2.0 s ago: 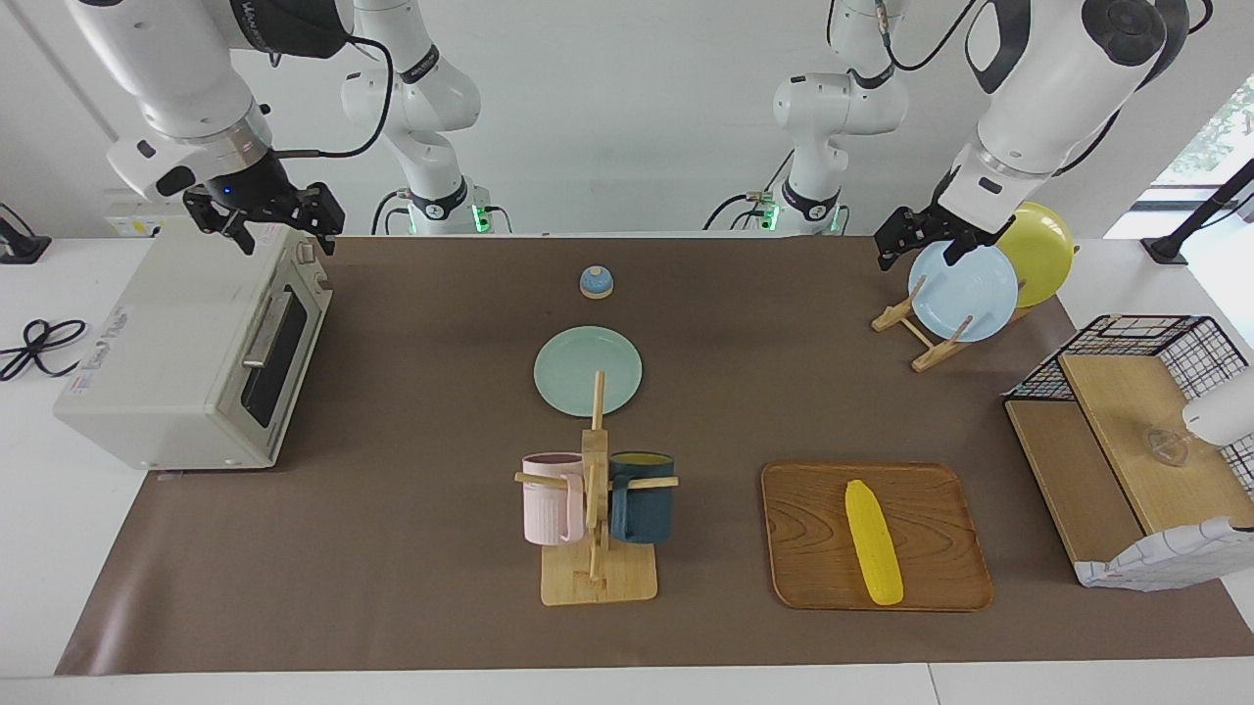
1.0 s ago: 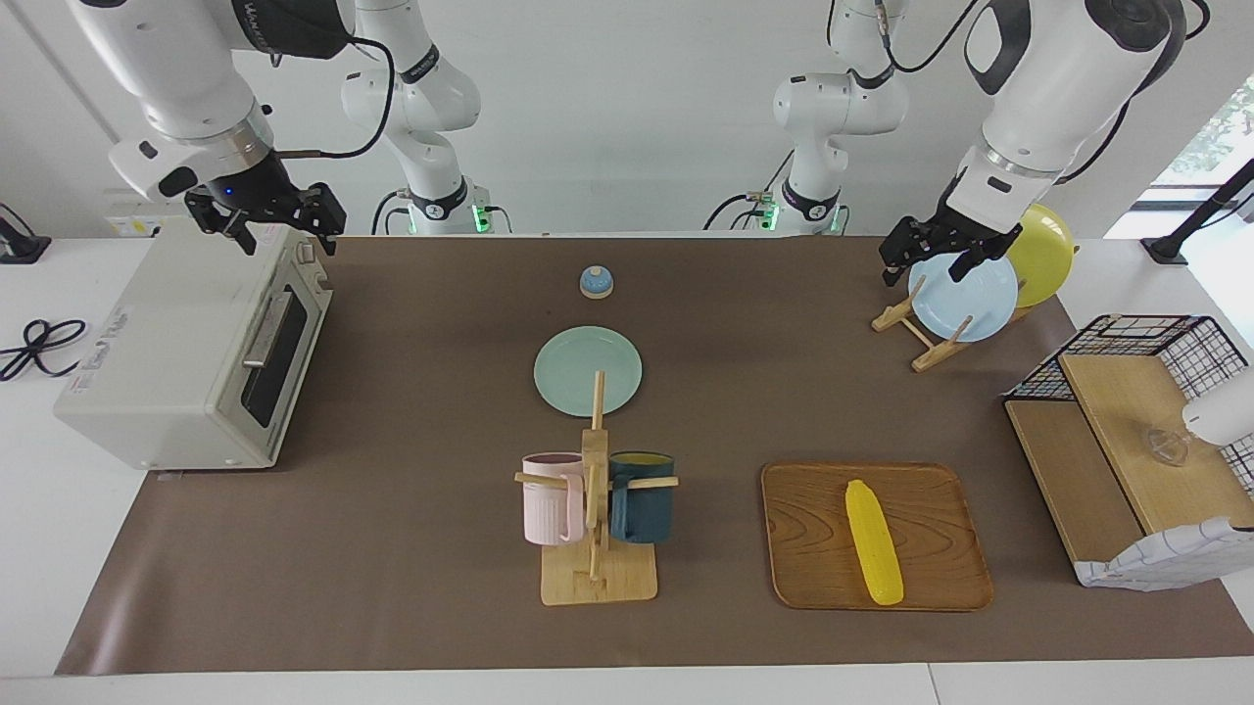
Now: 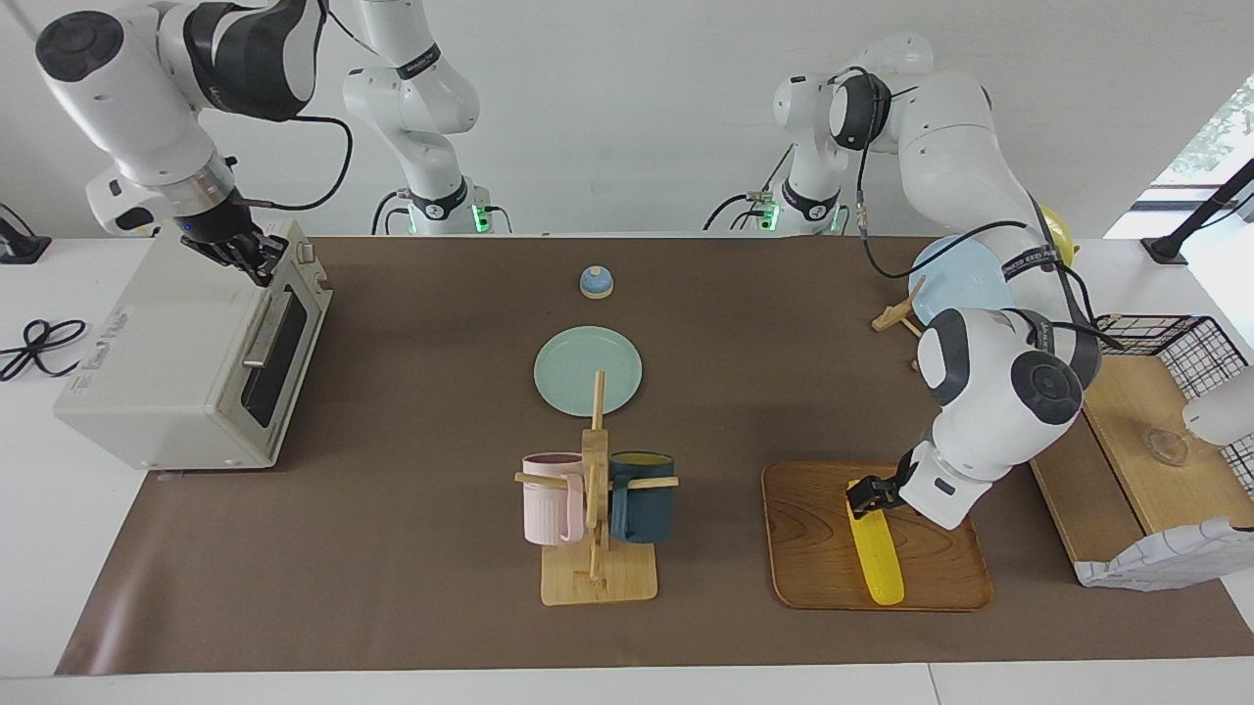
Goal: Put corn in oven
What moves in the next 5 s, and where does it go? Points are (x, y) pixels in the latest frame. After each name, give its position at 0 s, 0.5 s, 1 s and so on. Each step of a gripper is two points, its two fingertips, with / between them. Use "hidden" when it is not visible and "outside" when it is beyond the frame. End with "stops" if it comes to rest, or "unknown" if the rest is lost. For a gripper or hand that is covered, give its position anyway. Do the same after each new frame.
yellow corn cob: (874, 541) (874, 541) (874, 541) (882, 511) (795, 410) (672, 352) (609, 352) (599, 363) stops
glass oven door: (276, 360) (276, 360) (276, 360) (279, 360) (304, 366) (331, 379) (340, 385) stops
robot's left gripper: (863, 512)/(919, 507) (846, 543)/(901, 539) (854, 546)/(894, 543) (863, 524)/(896, 522) (792, 417)/(824, 412) (649, 349)/(679, 346) (585, 353)/(614, 352) (579, 360)/(609, 359) (591, 363)/(643, 361) (719, 360)/(775, 353) (844, 342)/(903, 336)
robot's right gripper: (263, 280)/(263, 280) (286, 306)/(286, 306) (273, 308)/(273, 308) (269, 308)/(270, 308) (341, 332)/(342, 332) (389, 376)/(389, 375) (399, 384)/(400, 384) (436, 382)/(437, 382) (447, 381)/(481, 380) (487, 368)/(533, 367) (614, 342)/(667, 344)

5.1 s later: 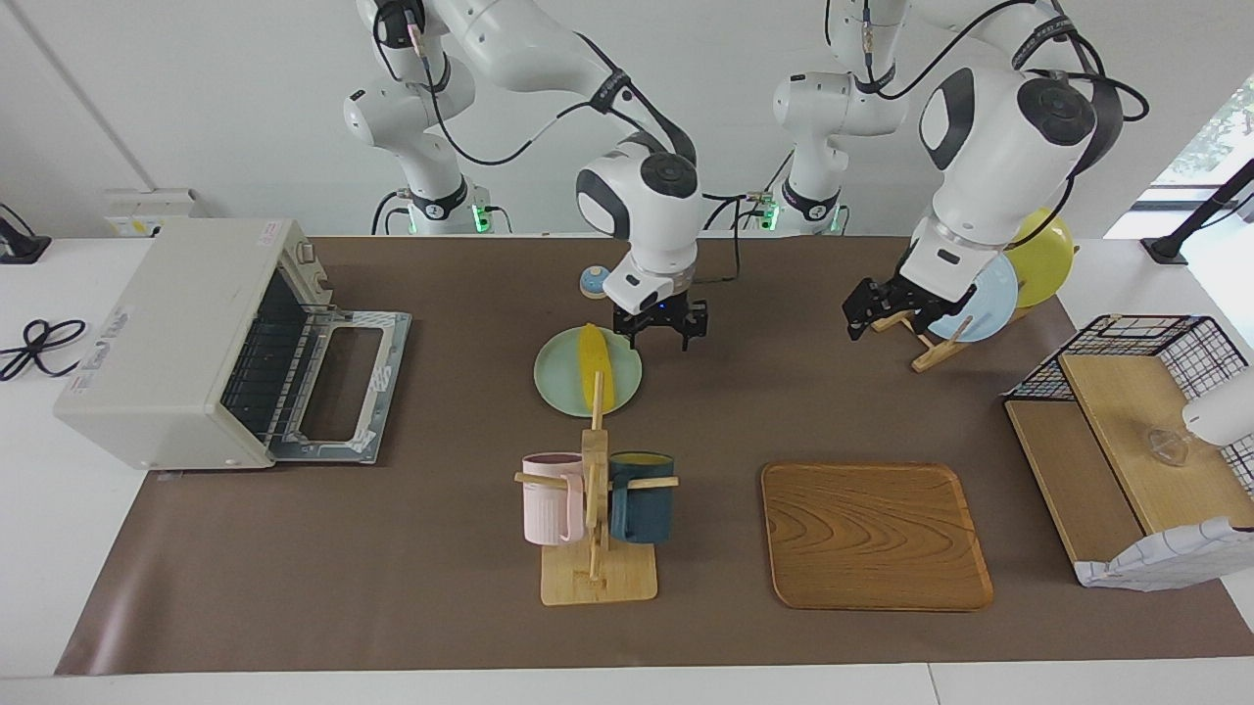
yellow corn cob: (596, 368) (596, 368) (596, 368) (584, 361) (509, 355) (404, 347) (313, 361) (286, 362) (267, 357) (278, 356) (290, 354)
pale green plate: (588, 370) (588, 370) (588, 370) (578, 364) (505, 358) (402, 349) (316, 358) (289, 360) (271, 357) stops
robot's left gripper: (859, 333)/(918, 327) (873, 286)/(934, 280) (876, 275)/(937, 270) (885, 275)/(947, 269) stops
robot's right gripper: (633, 347)/(682, 349) (640, 365)/(675, 367) (630, 366)/(658, 368) (629, 364)/(631, 365) (574, 359)/(575, 360) (458, 344)/(460, 344) (369, 348)/(371, 348) (345, 353)/(347, 352) (324, 349)/(326, 349) (317, 349)/(335, 348) (320, 353)/(340, 351)

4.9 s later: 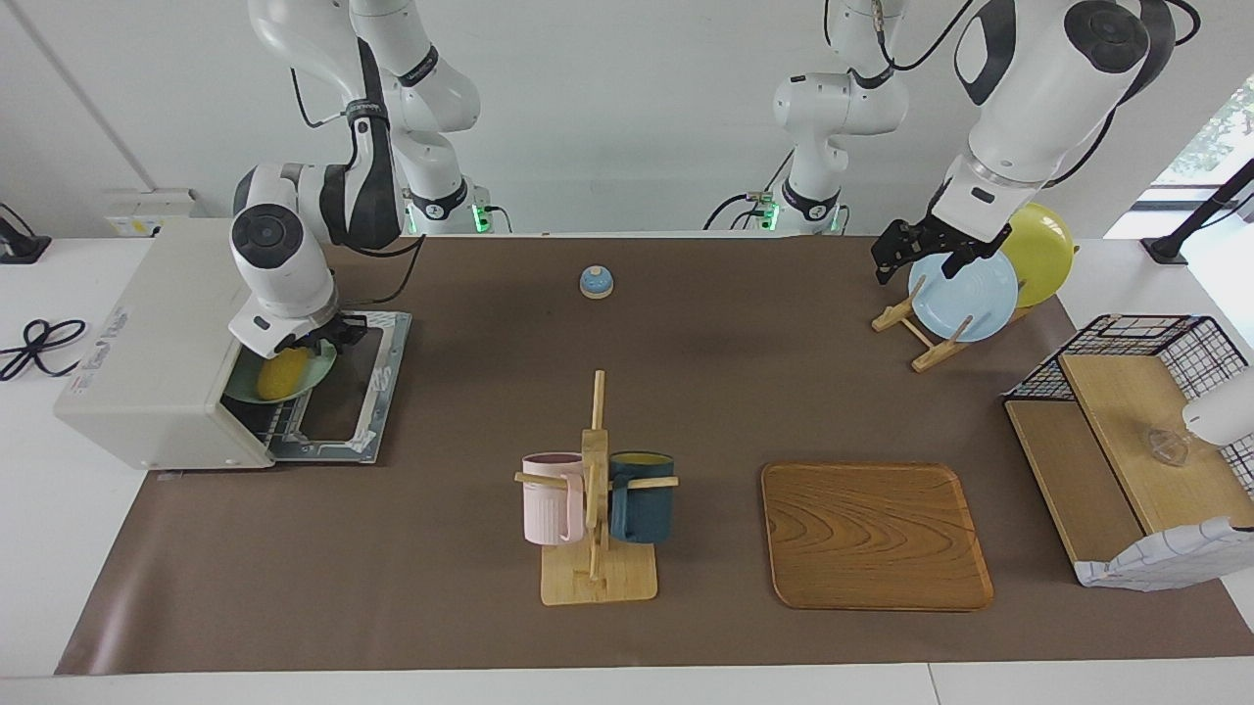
yellow corn cob: (290, 354) (290, 352) (290, 352) (290, 352) (290, 352) (280, 352) (251, 352) hidden hidden hidden hidden
pale green plate: (278, 354) (280, 354) (280, 354) (280, 354) (280, 354) (270, 354) (241, 354) hidden hidden hidden hidden
glass oven door: (343, 386) (343, 386) (343, 386) (343, 386) (342, 385) (325, 378) (284, 360) stops
robot's right gripper: (317, 351)/(337, 350) (349, 358)/(365, 357) (405, 387)/(405, 387) (411, 393)/(411, 393) (399, 391)/(399, 391) (391, 383)/(392, 383) (283, 330)/(284, 330) (264, 323)/(265, 323) (251, 255)/(254, 255) (234, 256)/(287, 248) (249, 247)/(324, 240)

